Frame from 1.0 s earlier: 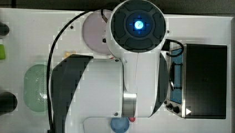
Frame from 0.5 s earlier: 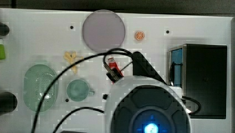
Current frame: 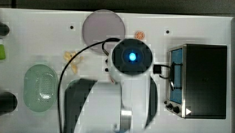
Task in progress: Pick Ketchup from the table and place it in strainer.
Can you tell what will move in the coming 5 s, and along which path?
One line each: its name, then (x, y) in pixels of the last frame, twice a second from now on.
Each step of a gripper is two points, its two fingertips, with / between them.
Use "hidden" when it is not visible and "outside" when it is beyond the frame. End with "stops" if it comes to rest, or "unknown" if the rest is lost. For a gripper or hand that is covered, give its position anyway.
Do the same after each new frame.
red ketchup bottle: (116, 72) (116, 72) (116, 72) (116, 72) (117, 73) (117, 71) (117, 71) (100, 71) (71, 72) (46, 75) (38, 83)
gripper: (131, 84)/(114, 68) (129, 79)/(112, 75) (129, 73)/(111, 75) (129, 77)/(113, 78) (126, 82)/(113, 83) (125, 80)/(114, 82) (129, 79)/(116, 80) (113, 81)/(97, 83) (81, 86)/(65, 89) (50, 87)/(35, 88) (41, 96)/(27, 96)

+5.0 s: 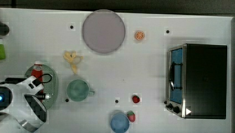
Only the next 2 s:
gripper: (41, 96)/(27, 95) (45, 97)/(28, 96) (45, 91)/(27, 87) (43, 84)/(22, 76) (73, 69)/(53, 52)

